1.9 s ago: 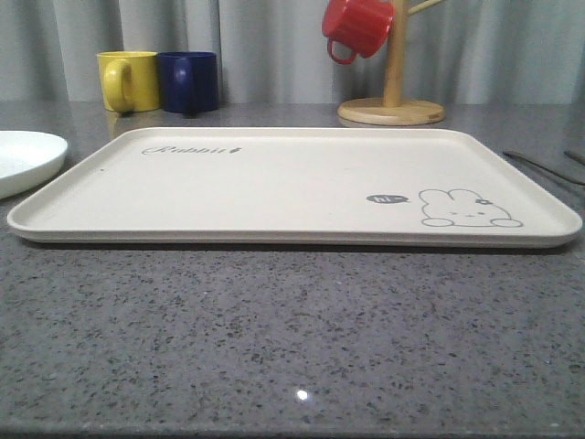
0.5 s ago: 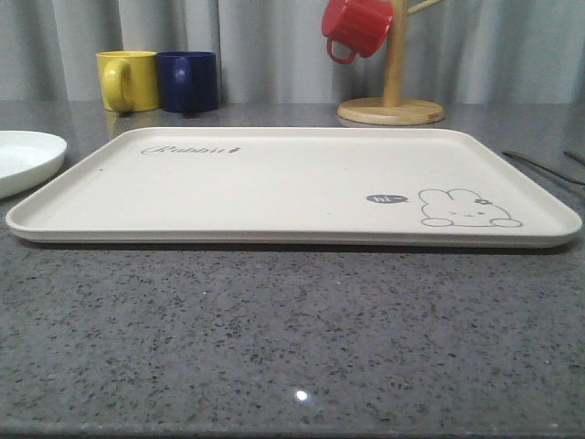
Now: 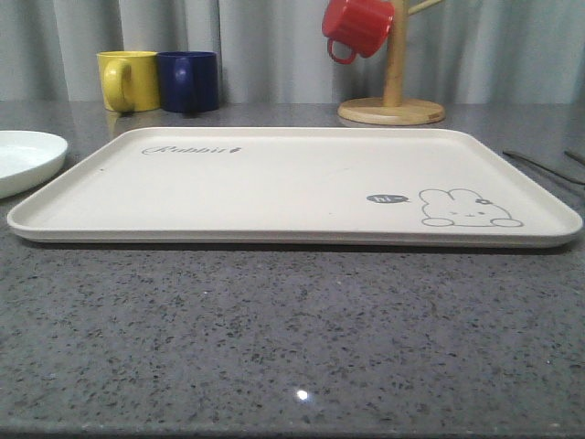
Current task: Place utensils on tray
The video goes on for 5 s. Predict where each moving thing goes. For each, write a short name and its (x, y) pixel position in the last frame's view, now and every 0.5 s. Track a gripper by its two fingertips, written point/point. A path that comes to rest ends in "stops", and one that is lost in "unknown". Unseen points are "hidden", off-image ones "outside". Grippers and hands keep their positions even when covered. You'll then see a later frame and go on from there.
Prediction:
white plate: (18, 162) (18, 162) (18, 162) (18, 162) (13, 156) (7, 148) (68, 83) (142, 74) (198, 127) (198, 144) (198, 161)
robot's left gripper: outside outside outside outside outside outside outside outside (81, 65)/(82, 64) (76, 73)/(77, 72) (66, 78)/(87, 70)

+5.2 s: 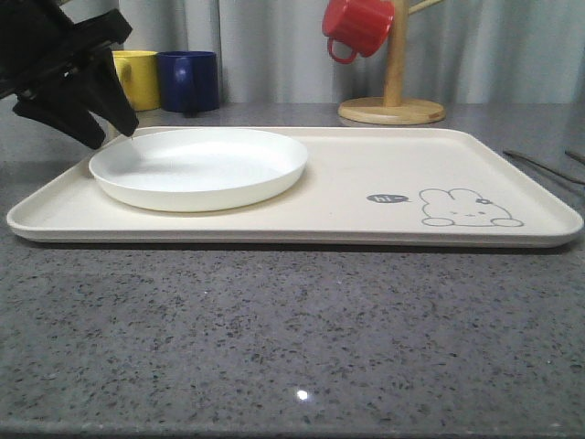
robot's left gripper: (63, 77)/(91, 66) outside outside outside outside outside outside outside outside stops
robot's right gripper: outside outside outside outside outside outside outside outside (567, 89)/outside (539, 143)/outside (543, 159)/(566, 162)

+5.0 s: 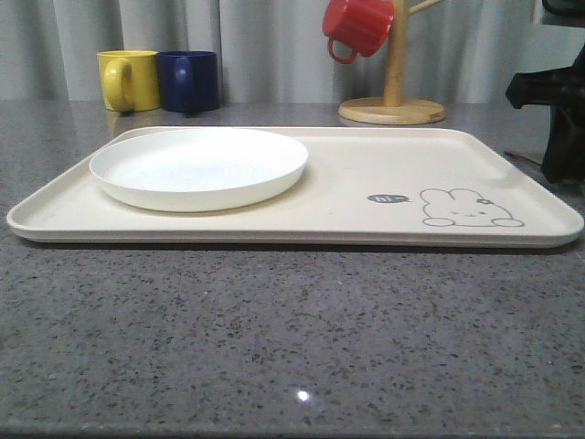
metal fork: (555, 172) (551, 106) (450, 119) (391, 148) (377, 174) (371, 184) stops
pair of metal chopsticks: (577, 157) (577, 157) (577, 157) (577, 157) (577, 157) (577, 157) (577, 157) (577, 157) (578, 156) (581, 155) (525, 157)
robot's right gripper: (543, 159)/(566, 162) (551, 105)/(558, 105) (410, 77)/(417, 79) (349, 129)/(355, 130) (344, 151)/(358, 153) (335, 102)/(378, 110) (543, 39)/outside outside outside outside (577, 79)/outside

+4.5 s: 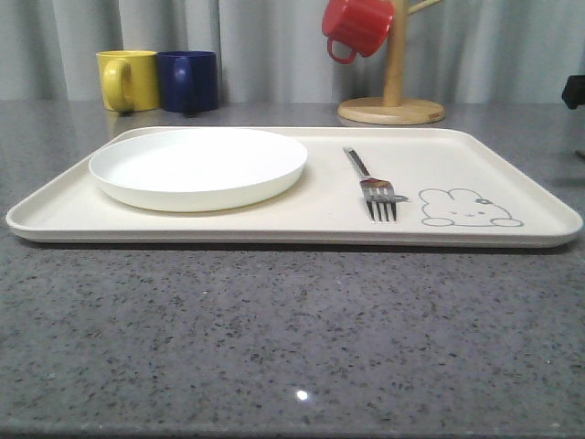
pair of metal chopsticks: (581, 155) (525, 157) (469, 159) (424, 165) (423, 184) stops
robot's right gripper: outside (577, 79)/outside (438, 102)/(449, 105) (405, 133)/(415, 136) (400, 150)/(415, 154) (391, 102)/(431, 113) (575, 73)/outside outside outside outside outside

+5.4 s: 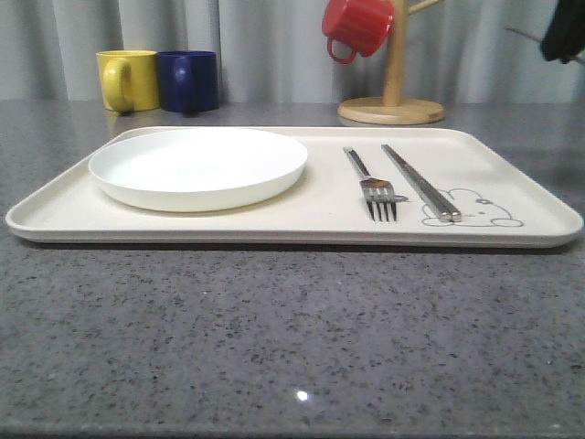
metal spoon: (559, 50) (489, 166) (480, 187) stops
robot's right gripper: (541, 34)/(549, 36) (447, 129)/(453, 131) (438, 150)/(450, 152) (430, 97)/(462, 104) outside outside outside outside outside outside outside

